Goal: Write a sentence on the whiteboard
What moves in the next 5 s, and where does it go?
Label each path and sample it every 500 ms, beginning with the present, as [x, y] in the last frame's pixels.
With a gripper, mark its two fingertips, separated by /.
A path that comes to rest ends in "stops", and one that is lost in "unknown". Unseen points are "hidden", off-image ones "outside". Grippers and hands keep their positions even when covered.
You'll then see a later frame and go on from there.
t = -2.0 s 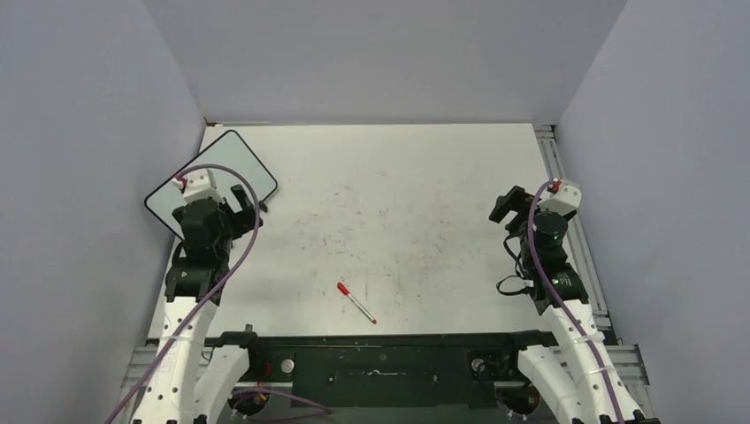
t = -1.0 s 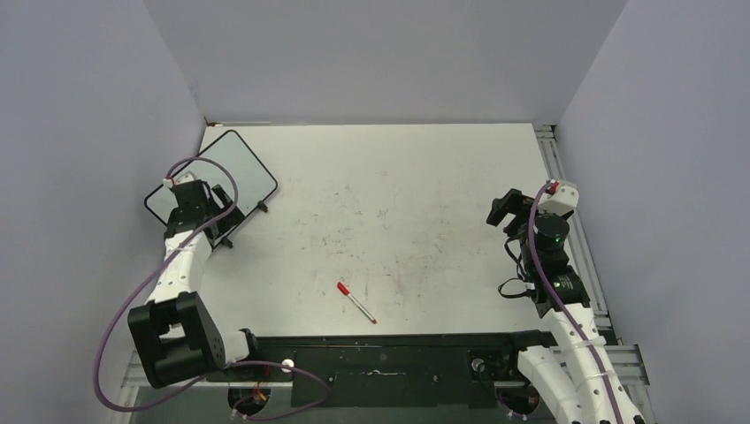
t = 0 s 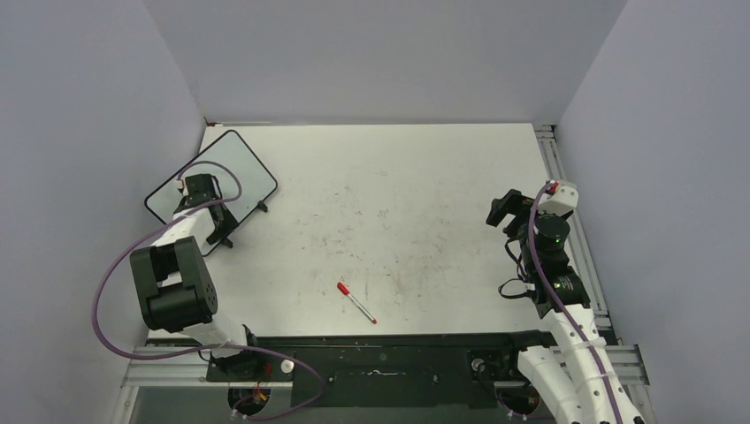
black-framed whiteboard: [213, 193] [213, 193] [213, 193] [213, 193] [213, 193] [212, 193] [218, 191] [236, 184] [266, 181] [290, 183] [312, 188]
robot's left gripper: [220, 237]/[231, 230] [220, 238]/[233, 230] [221, 240]/[235, 231] [220, 250]/[232, 243] [221, 248]/[231, 243] [222, 246]/[226, 243] [225, 245]/[230, 242] [242, 238]/[247, 236] [264, 235]/[269, 234] [280, 235]/[285, 235] [297, 238]/[302, 238]

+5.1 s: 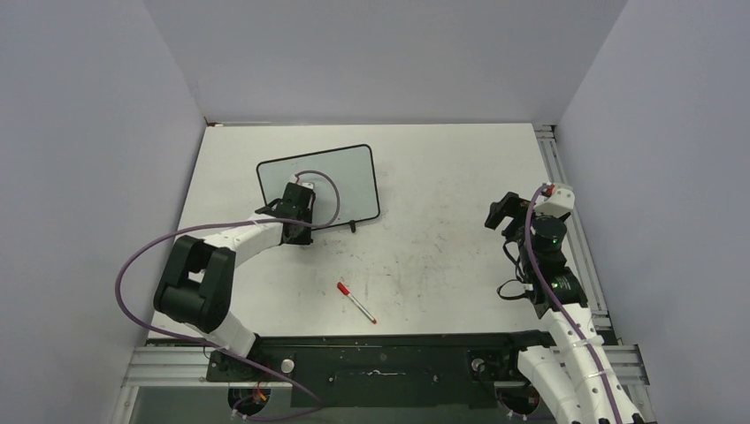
white marker pen: [357, 303] [357, 303] [357, 303] [357, 303] [357, 303] [357, 303] [358, 303] [363, 293] [379, 273] [381, 299] [380, 314]
red marker cap: [342, 288] [342, 288] [342, 288] [342, 288] [342, 288] [342, 288] [343, 287] [348, 278] [364, 258] [362, 283] hidden
robot's left gripper: [300, 239]/[305, 240] [301, 244]/[306, 244] [294, 241]/[319, 243] [285, 218]/[317, 223] [283, 216]/[315, 225] [284, 217]/[316, 225] [284, 218]/[316, 226] [286, 218]/[317, 226] [323, 235]/[346, 257] [354, 273]/[364, 308] [360, 296]/[364, 317]
robot's right gripper: [494, 204]/[528, 214] [493, 205]/[527, 215] [477, 210]/[510, 216] [406, 248]/[435, 239] [373, 299]/[391, 284] [360, 315]/[373, 301] [361, 313]/[366, 309] [369, 302]/[372, 300] [388, 280]/[391, 278] [388, 304]/[390, 302] [385, 319]/[387, 317]

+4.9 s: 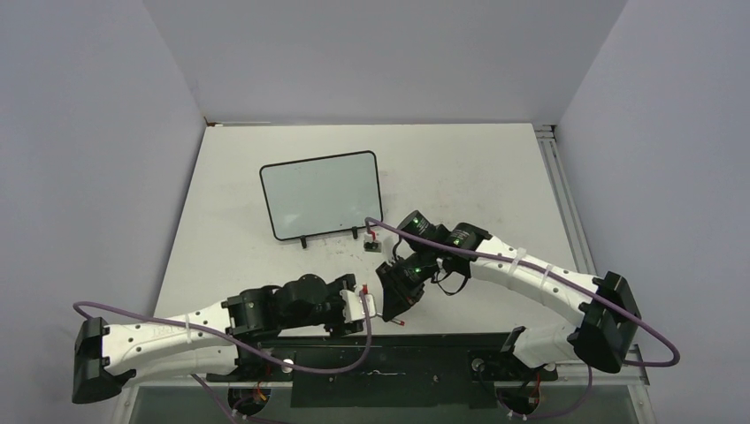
white marker pen: [380, 315] [380, 310] [376, 298] [373, 299] [373, 301] [373, 302] [376, 299] [392, 284] [397, 278] [414, 253] [425, 251]
robot's left gripper: [360, 294]/[364, 318] [360, 311]/[361, 316] [354, 293]/[355, 297] [358, 301]/[359, 306] [359, 303]/[360, 307] [358, 303]/[359, 308] [364, 297]/[365, 301] [359, 289]/[360, 294] [351, 283]/[352, 287] [344, 273]/[348, 276] [342, 287]/[345, 288]
robot's right gripper: [385, 318]/[386, 316] [384, 318]/[388, 311] [382, 306]/[397, 285] [367, 305]/[379, 289] [363, 312]/[369, 304] [367, 306]/[369, 304] [374, 299]/[376, 296] [388, 288]/[390, 285] [395, 279]/[398, 275] [411, 250]/[415, 247] [420, 251]/[424, 249]

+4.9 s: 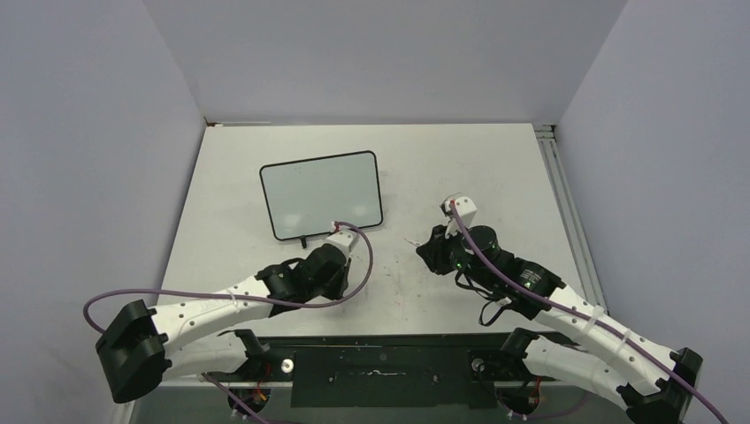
black-framed whiteboard: [322, 196] [322, 196] [322, 196] [322, 196] [322, 196] [322, 196] [322, 196] [323, 197] [343, 205] [364, 214] [376, 220]
robot's left gripper: [342, 282]/[346, 284] [340, 291]/[345, 293] [334, 288]/[350, 293] [308, 261]/[332, 261] [295, 248]/[312, 245] [300, 241]/[312, 238] [301, 241]/[307, 240] [302, 242]/[307, 241] [318, 252]/[323, 251] [339, 261]/[344, 261] [348, 264]/[354, 264]

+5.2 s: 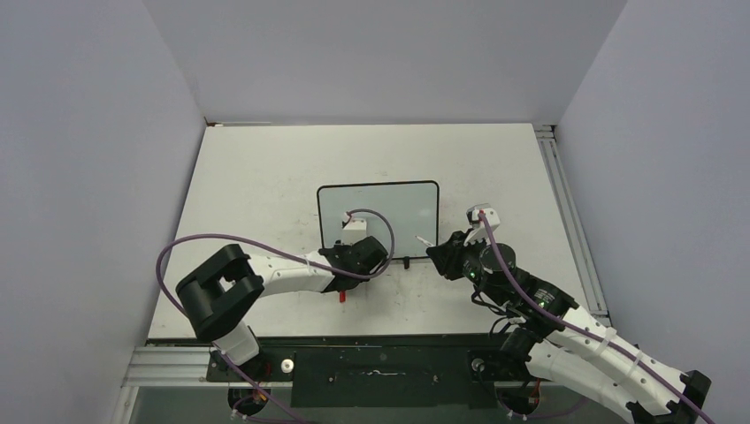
white marker pen: [436, 249] [436, 249] [423, 240] [380, 233] [355, 224] [348, 218] [347, 214] stops
robot's left gripper: [350, 268]/[361, 268] [350, 267]/[370, 268] [326, 244]/[349, 246] [306, 213]/[321, 213] [316, 217]/[325, 216] [318, 218]/[325, 217] stops
robot's right gripper: [428, 249]/[433, 248] [428, 249]/[433, 248] [417, 241]/[422, 240] [372, 232]/[377, 231] [345, 222]/[350, 220] [339, 215]/[343, 214] [338, 211]/[342, 210] [338, 211]/[343, 210] [339, 209]/[343, 208] [341, 208]/[345, 207] [345, 208]/[350, 207]

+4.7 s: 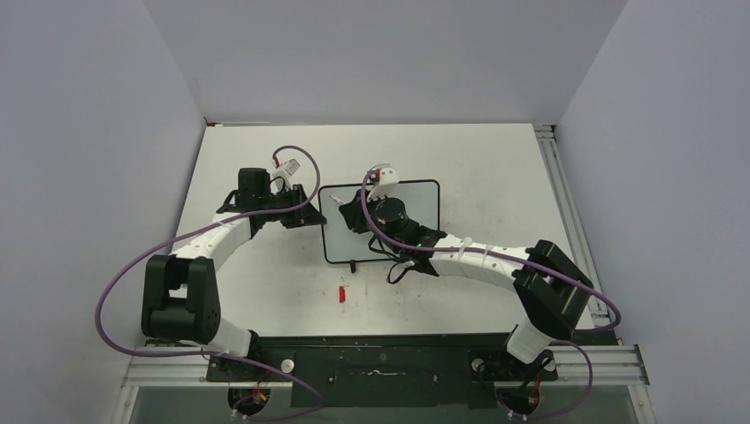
white marker pen: [348, 210] [352, 211] [353, 211] [348, 212] [345, 213] [345, 214] [345, 218] [347, 223] stops
robot's right gripper: [342, 206]/[347, 205] [348, 208]/[353, 207] [344, 211]/[349, 209] [341, 211]/[346, 210] [339, 211]/[343, 210] [339, 211]/[343, 209] [341, 213]/[345, 211] [342, 223]/[346, 222] [342, 231]/[347, 229] [342, 223]/[346, 222] [342, 221]/[347, 220]

